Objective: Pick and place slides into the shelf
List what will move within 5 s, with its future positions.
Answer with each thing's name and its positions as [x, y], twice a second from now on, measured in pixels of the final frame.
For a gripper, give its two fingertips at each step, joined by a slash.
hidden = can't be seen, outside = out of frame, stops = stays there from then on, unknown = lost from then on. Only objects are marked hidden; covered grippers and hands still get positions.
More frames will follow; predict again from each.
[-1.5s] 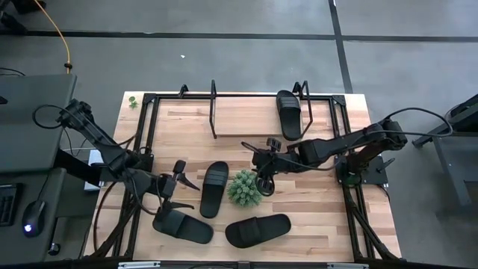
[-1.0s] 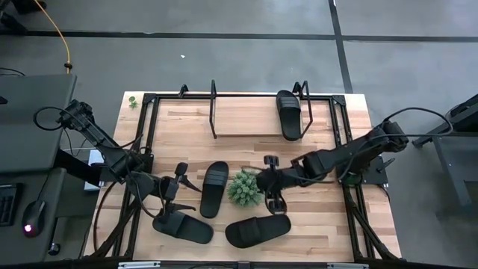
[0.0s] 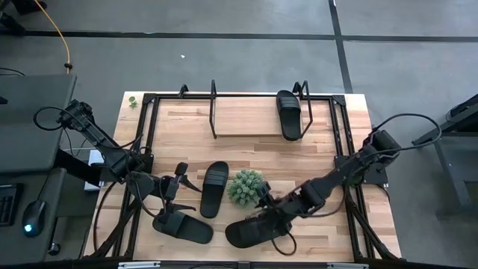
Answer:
black slide sandal: [258, 231] [258, 231] [258, 231] [258, 231] [258, 231] [258, 231] [257, 232] [255, 232] [251, 229] [247, 226] [245, 207]
robot's right gripper: [259, 215]/[255, 209] [262, 228]/[257, 223] [261, 227]/[255, 219] [264, 233]/[256, 224] [257, 235]/[249, 226] [253, 235]/[246, 227] [249, 233]/[245, 228] [246, 224]/[245, 223] [245, 222]/[245, 222] [237, 218]/[237, 217] [239, 192]/[239, 192]

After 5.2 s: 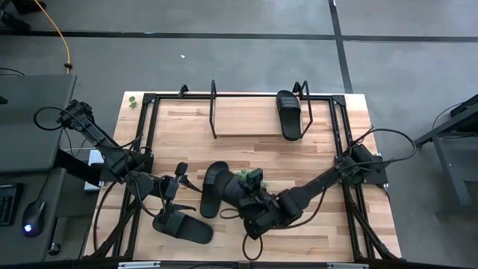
black slide sandal: [245, 198] [248, 170] [250, 146] [252, 129] [253, 126] [265, 126] [277, 126] [282, 120] [276, 109] [272, 107] [268, 105]
robot's left gripper: [202, 193]/[197, 208] [202, 193]/[197, 208] [202, 193]/[196, 208] [202, 189]/[198, 204] [199, 180]/[196, 196] [192, 166]/[192, 181] [191, 163]/[191, 178] [188, 155]/[190, 169] [182, 148]/[183, 162] [178, 148]/[178, 161] [180, 143]/[181, 156]
robot's right gripper: [240, 182]/[240, 182] [244, 154]/[244, 154] [251, 131]/[251, 131] [251, 114]/[251, 114] [252, 111]/[252, 111] [265, 113]/[265, 113] [276, 122]/[276, 122] [289, 101]/[289, 101] [279, 95]/[279, 95] [272, 97]/[272, 97] [271, 92]/[271, 92]

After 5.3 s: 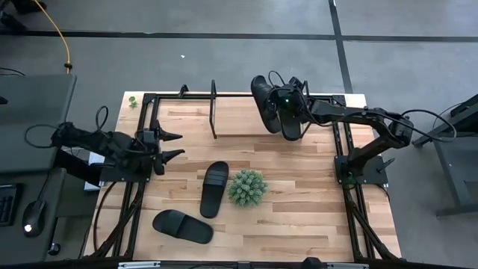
black slide sandal: [266, 104] [267, 105] [268, 107] [269, 108] [270, 110] stops
robot's right gripper: [271, 90]/[271, 90] [268, 95]/[268, 95] [271, 94]/[271, 94] [274, 96]/[274, 96] [275, 99]/[275, 99] [276, 99]/[276, 99] [277, 99]/[278, 99] [277, 102]/[279, 98] [275, 105]/[279, 100] [273, 108]/[278, 101] [270, 111]/[275, 104]

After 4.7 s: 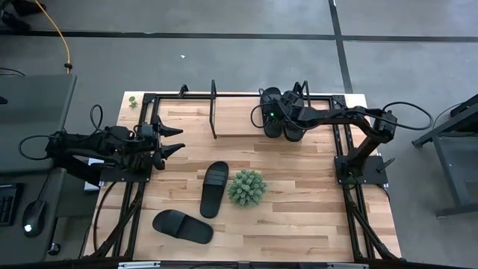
robot's left gripper: [184, 132]/[185, 144] [184, 132]/[185, 144] [186, 141]/[184, 154] [197, 155]/[193, 168] [201, 176]/[195, 190] [201, 180]/[199, 194] [205, 182]/[204, 195] [206, 186]/[204, 198] [209, 182]/[207, 194] [210, 182]/[208, 193] [213, 175]/[212, 186]
robot's right gripper: [271, 110]/[276, 103] [268, 114]/[273, 107] [263, 123]/[267, 115] [263, 126]/[268, 118] [260, 133]/[265, 125] [259, 134]/[264, 126] [256, 135]/[261, 127] [254, 138]/[259, 129] [252, 140]/[257, 131] stops

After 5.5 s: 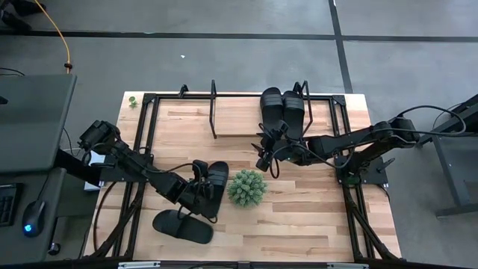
black slide sandal: [214, 189] [214, 189] [214, 189] [214, 189] [213, 187] [213, 186] [212, 181] [211, 176] [213, 164] [216, 153] [223, 143]
robot's left gripper: [214, 175]/[212, 186] [216, 174]/[215, 185] [217, 170]/[216, 181] [217, 172]/[217, 179] [217, 175]/[217, 176] [216, 174]/[216, 174] [216, 169]/[216, 170] [215, 162]/[215, 163] [214, 149]/[214, 149] [217, 138]/[217, 139] [224, 126]/[224, 128]
robot's right gripper: [251, 144]/[256, 135] [252, 144]/[256, 136] [252, 144]/[256, 136] [252, 144]/[256, 136] [252, 144]/[256, 136] [252, 144]/[256, 136] [253, 145]/[257, 136] [255, 146]/[259, 137] [256, 142]/[260, 133] [258, 132]/[263, 124] [260, 127]/[264, 119]

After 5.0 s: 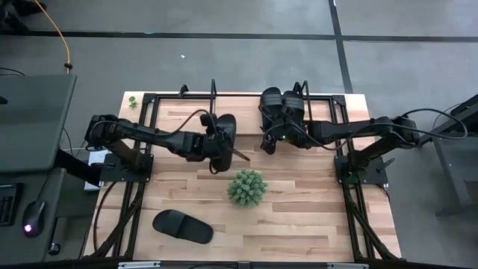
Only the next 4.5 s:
black slide sandal: [223, 143] [229, 134] [232, 124] [230, 118] [228, 113] [228, 111] [227, 110] [227, 111] [222, 114] [222, 115]
robot's left gripper: [224, 126]/[224, 128] [231, 119]/[231, 120] [233, 108]/[233, 110] [228, 101]/[228, 102] [227, 98]/[228, 99] [226, 97]/[227, 98] [225, 97]/[225, 98] [225, 98]/[225, 99] stops

